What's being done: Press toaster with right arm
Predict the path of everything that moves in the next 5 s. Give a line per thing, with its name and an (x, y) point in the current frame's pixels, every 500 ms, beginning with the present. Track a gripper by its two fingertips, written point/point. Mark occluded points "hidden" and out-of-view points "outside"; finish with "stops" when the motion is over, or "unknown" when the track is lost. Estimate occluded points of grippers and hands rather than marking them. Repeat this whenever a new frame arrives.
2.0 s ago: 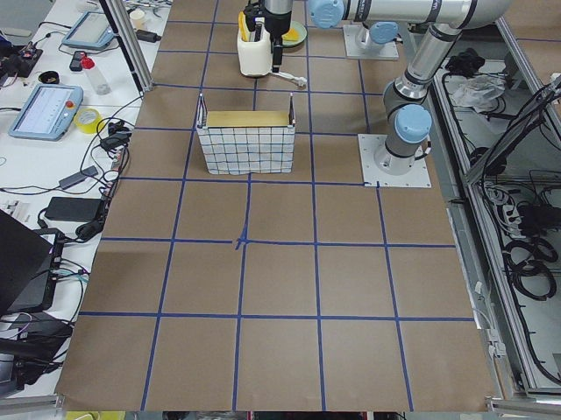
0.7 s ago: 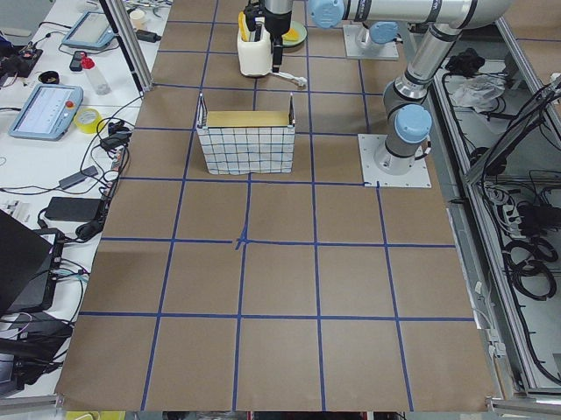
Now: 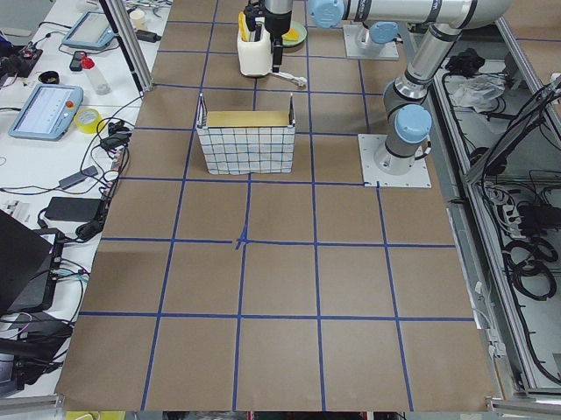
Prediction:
robot's right gripper: outside outside outside outside outside outside outside outside (255, 4)/(255, 4) (251, 8)/(251, 8) (250, 11)/(250, 11)

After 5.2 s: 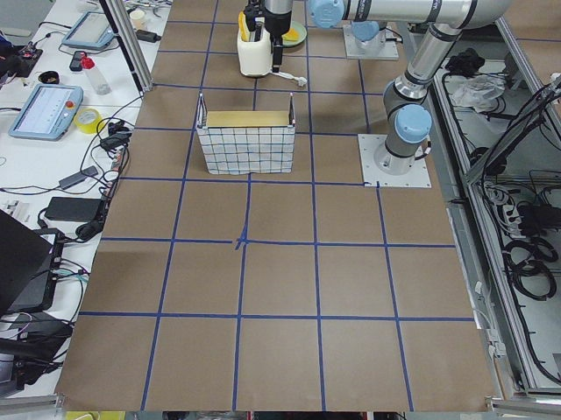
robot's right gripper: (251, 13)/(251, 13) (252, 12)/(252, 12) (255, 13)/(255, 13) (255, 15)/(255, 15) (257, 19)/(257, 19) (260, 23)/(260, 23) (261, 27)/(261, 27) (260, 24)/(260, 24) (256, 11)/(256, 11) outside outside

